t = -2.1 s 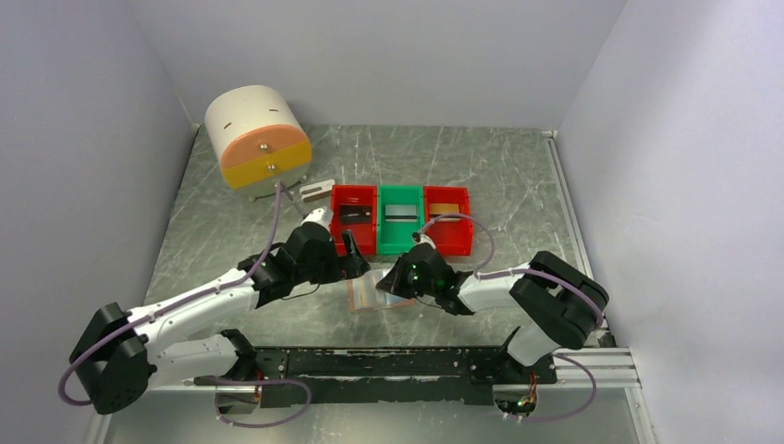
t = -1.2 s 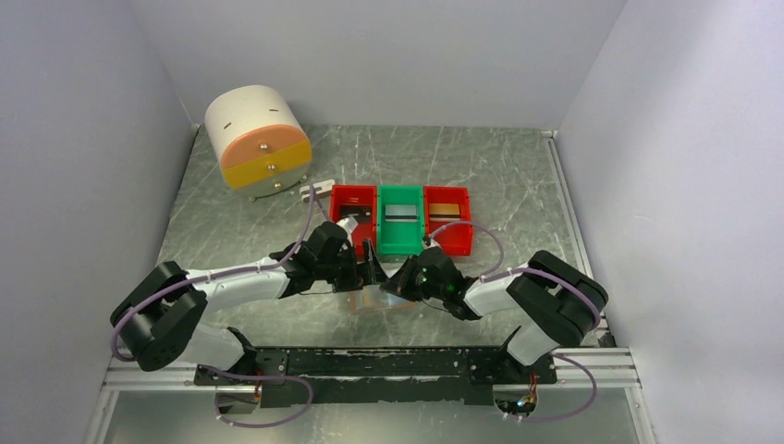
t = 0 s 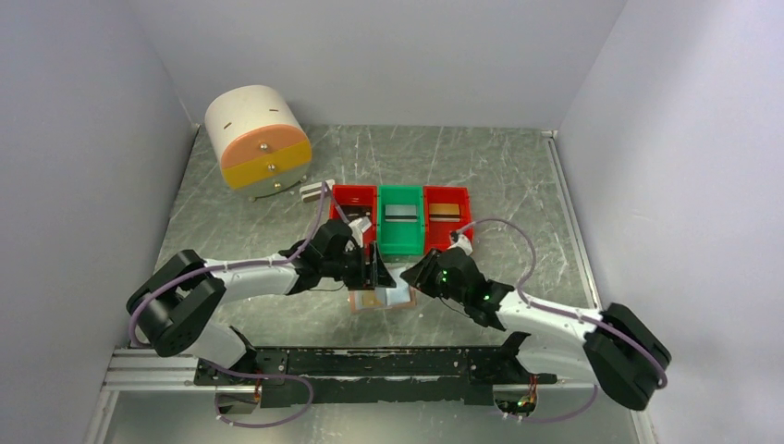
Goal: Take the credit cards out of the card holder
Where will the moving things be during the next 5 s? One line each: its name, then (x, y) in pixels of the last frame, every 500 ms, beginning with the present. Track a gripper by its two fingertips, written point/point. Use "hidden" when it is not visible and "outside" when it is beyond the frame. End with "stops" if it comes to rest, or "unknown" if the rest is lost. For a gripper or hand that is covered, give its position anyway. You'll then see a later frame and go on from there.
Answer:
robot's left gripper: (379, 286)/(395, 284) (391, 289)/(407, 288) (381, 275)/(401, 275) (337, 273)/(365, 266) (339, 281)/(360, 272) (349, 287)/(363, 281) (356, 284)/(367, 281) (355, 290)/(364, 287) (358, 290)/(361, 289) (355, 289)/(361, 288) (366, 280)/(373, 279)
robot's right gripper: (402, 274)/(409, 277) (428, 261)/(437, 268) (421, 267)/(434, 275) (393, 269)/(405, 272) (378, 287)/(390, 289) (376, 290)/(384, 291) (379, 290)/(384, 292) stops

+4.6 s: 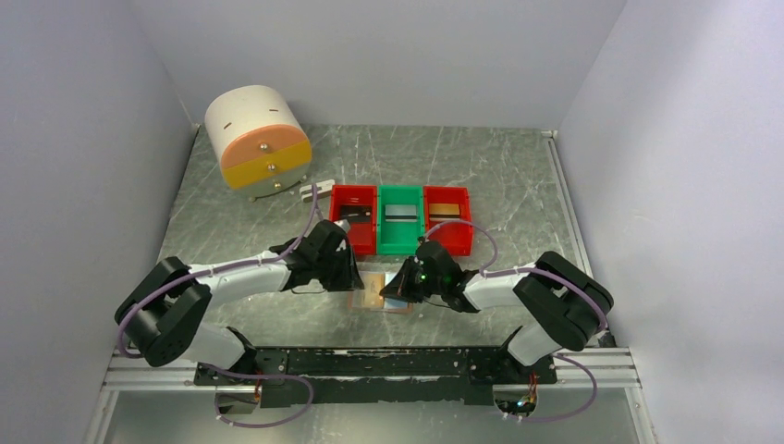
robot's left gripper: (354, 288)/(363, 286) (366, 284)/(371, 283) (367, 286)/(369, 286) (362, 288)/(365, 287) (364, 274)/(370, 274) (365, 287)/(368, 287) stops

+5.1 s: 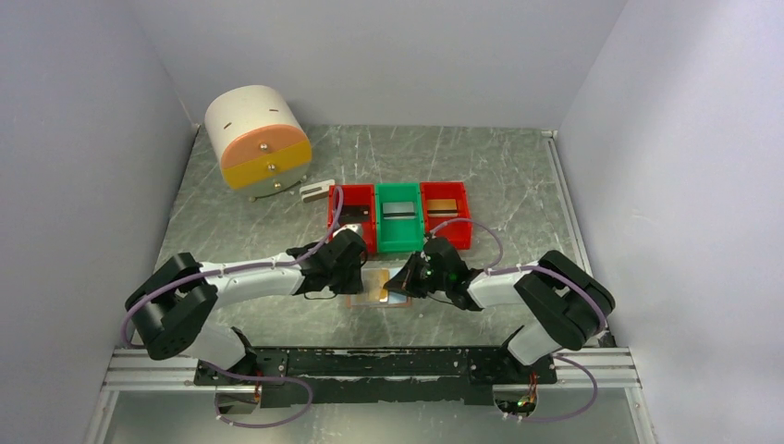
gold credit card: (379, 286) (380, 286) (382, 286) (382, 286) (384, 285) (390, 282) (399, 272) (409, 244) (427, 218) stops
robot's left gripper: (359, 289)/(363, 289) (362, 280)/(371, 280) (368, 288)/(373, 288) (369, 288)/(372, 289) (369, 288)/(372, 289) (368, 288)/(374, 289) (366, 278)/(379, 279) (346, 265)/(371, 265) (323, 261)/(351, 255) (314, 264)/(345, 258) (308, 270)/(339, 263)
robot's right gripper: (386, 286)/(387, 286) (388, 287)/(389, 287) (391, 287)/(392, 288) (386, 285)/(390, 289) (387, 288)/(388, 289) (396, 285)/(396, 285) (402, 275)/(402, 275) (417, 245)/(417, 245) (445, 216)/(445, 216) (446, 206)/(447, 206) (449, 215)/(449, 214)

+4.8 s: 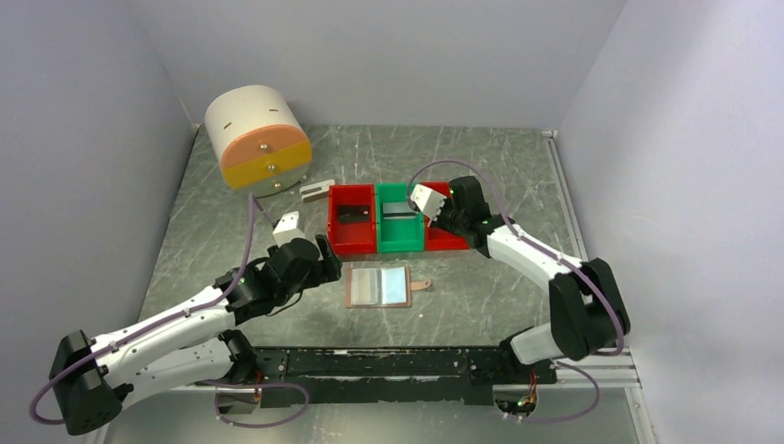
gold credit card: (432, 218) hidden hidden hidden hidden (443, 209) stops
robot's right gripper: (448, 216)/(448, 216) (445, 206)/(445, 206) (443, 204)/(443, 203) (441, 204)/(441, 203) (444, 216)/(447, 198) (431, 201)/(452, 175) (454, 202)/(463, 203) (442, 225)/(445, 226) (442, 222)/(446, 223) stops

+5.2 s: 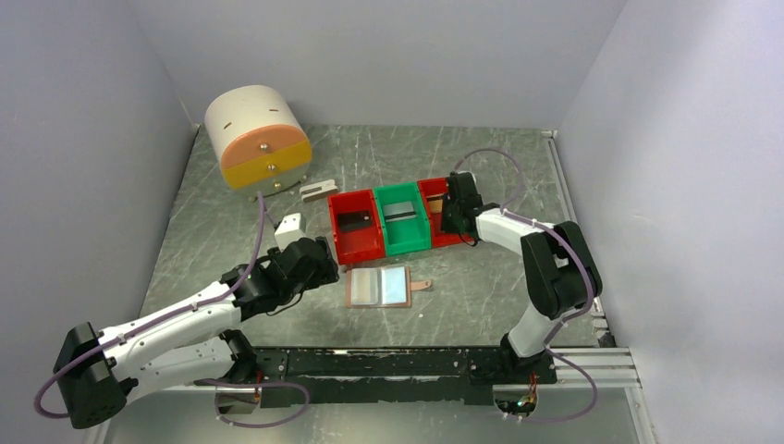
brown card holder: (380, 287) (380, 287) (380, 287) (380, 287) (380, 287) (380, 287) (380, 287) (382, 286) (390, 287) (401, 289) (408, 292)
robot's left gripper: (306, 272)/(337, 265) (307, 274)/(338, 266) (307, 269)/(335, 259) (295, 272)/(321, 256) (286, 271)/(311, 254) (286, 273)/(311, 256) (288, 274)/(313, 259) (301, 273)/(326, 262) (330, 267)/(352, 262) (358, 270)/(380, 270) (380, 268)/(400, 268)
robot's right gripper: (442, 227)/(446, 227) (430, 234)/(434, 234) (427, 222)/(437, 223) (373, 277)/(392, 274) (354, 288)/(377, 282) (356, 288)/(373, 284) (360, 283)/(368, 282) (366, 283)/(371, 283) (378, 281)/(385, 282) (388, 279)/(395, 281) (398, 281)/(404, 284)

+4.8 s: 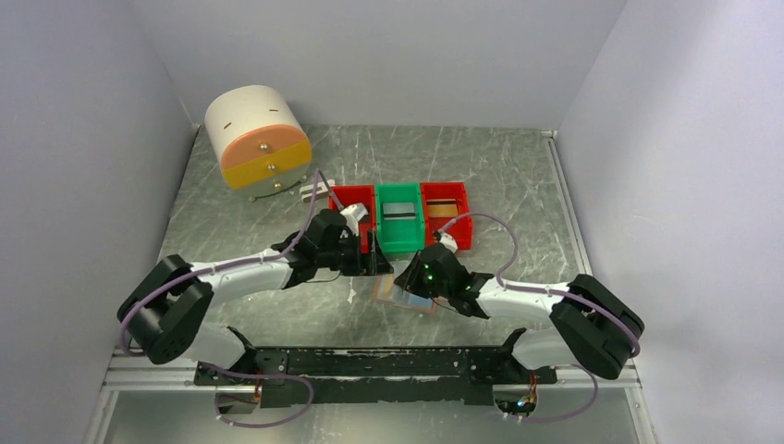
brown card holder: (407, 292) (410, 294) (413, 294) (415, 295) (416, 296) (415, 296) (402, 297) (373, 298) (365, 298) stops
robot's left gripper: (372, 270)/(393, 270) (388, 267)/(407, 268) (402, 273)/(418, 274) (412, 270)/(419, 270) (407, 272)/(417, 273) (412, 276)/(413, 276) (395, 281)/(396, 281) (365, 282)/(366, 282) (372, 286)/(382, 284) (380, 298)/(393, 297) (371, 275)/(387, 274)
robot's right gripper: (396, 280)/(402, 283) (403, 283)/(408, 285) (408, 282)/(413, 285) (410, 281)/(415, 284) (410, 281)/(415, 284) (409, 281)/(416, 285) (407, 269)/(421, 276) (403, 265)/(417, 270) (400, 276)/(410, 279) (407, 270)/(418, 273) (404, 266)/(417, 270)

